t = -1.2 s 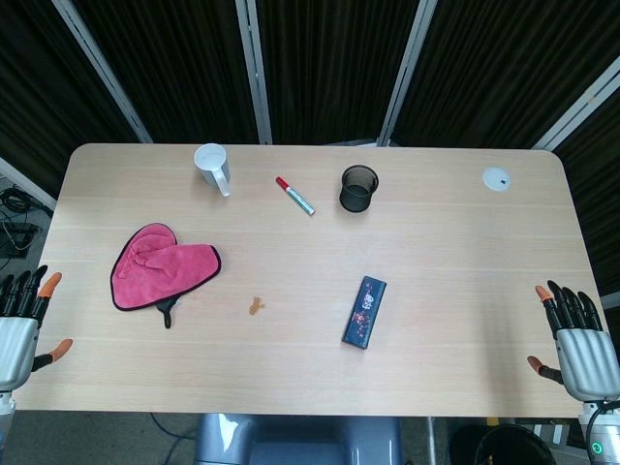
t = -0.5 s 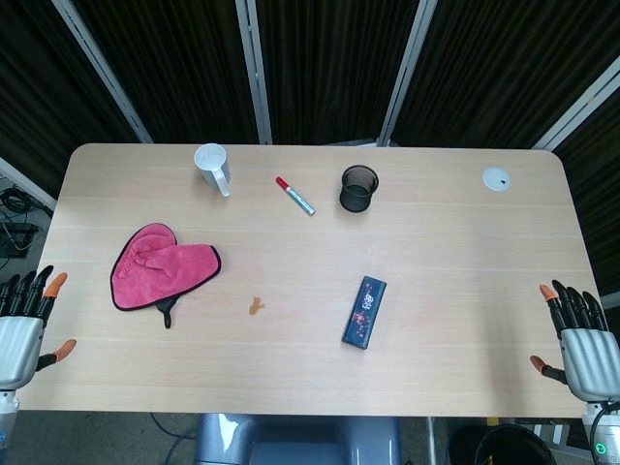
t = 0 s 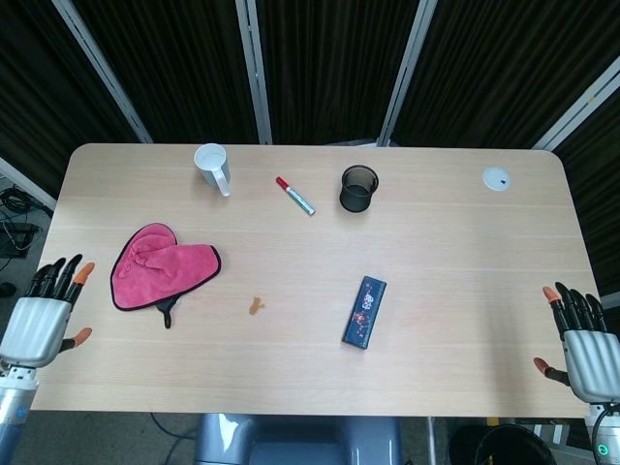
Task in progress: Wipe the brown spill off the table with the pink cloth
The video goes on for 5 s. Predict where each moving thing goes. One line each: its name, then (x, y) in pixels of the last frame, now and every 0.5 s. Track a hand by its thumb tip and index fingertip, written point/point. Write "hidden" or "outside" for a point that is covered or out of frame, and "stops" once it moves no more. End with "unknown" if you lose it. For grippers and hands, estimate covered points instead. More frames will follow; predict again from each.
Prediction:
pink cloth: (161, 269) (161, 269) (161, 269) (170, 271) (206, 267) (260, 285) (285, 307) (251, 295) (246, 294) (281, 323) (272, 299)
left robot hand: (90, 329)/(93, 264) (121, 300)/(140, 244) (131, 287)/(148, 239) (149, 280)/(159, 253) (183, 276)/(191, 256) (238, 293)/(247, 276) (268, 315)/(278, 299) (239, 304)/(249, 286) (234, 303)/(244, 286) (269, 330)/(280, 313) (263, 306)/(273, 289)
right robot hand: (535, 358)/(544, 288) (538, 356)/(549, 286) (543, 353)/(558, 283) (544, 352)/(561, 281) (544, 351)/(562, 280) (551, 350)/(572, 279) (555, 349)/(577, 279) (552, 350)/(572, 279) stops

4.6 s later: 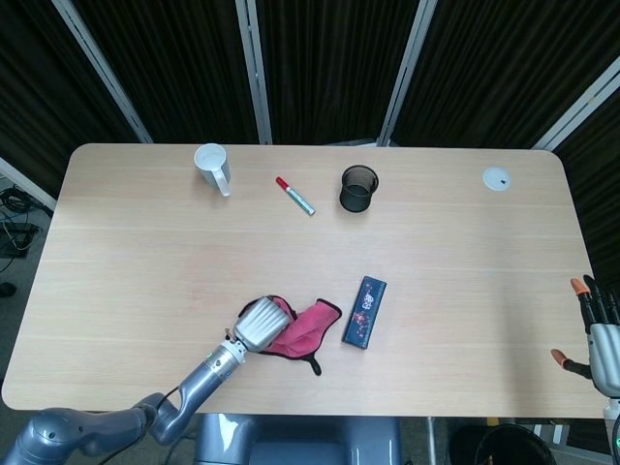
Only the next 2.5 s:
pink cloth: (291, 330) (267, 292) (223, 256) (190, 246) (182, 263) (182, 263)
left robot hand: (278, 337)/(290, 321) (259, 298)/(268, 281) (204, 269)/(212, 251) (167, 258)/(177, 225) (148, 275)/(152, 217) (126, 285)/(118, 222)
right robot hand: (552, 351)/(573, 280) (551, 351)/(570, 280) (546, 353)/(562, 282) (541, 354)/(555, 283) (536, 355)/(549, 285) (534, 357)/(544, 286)

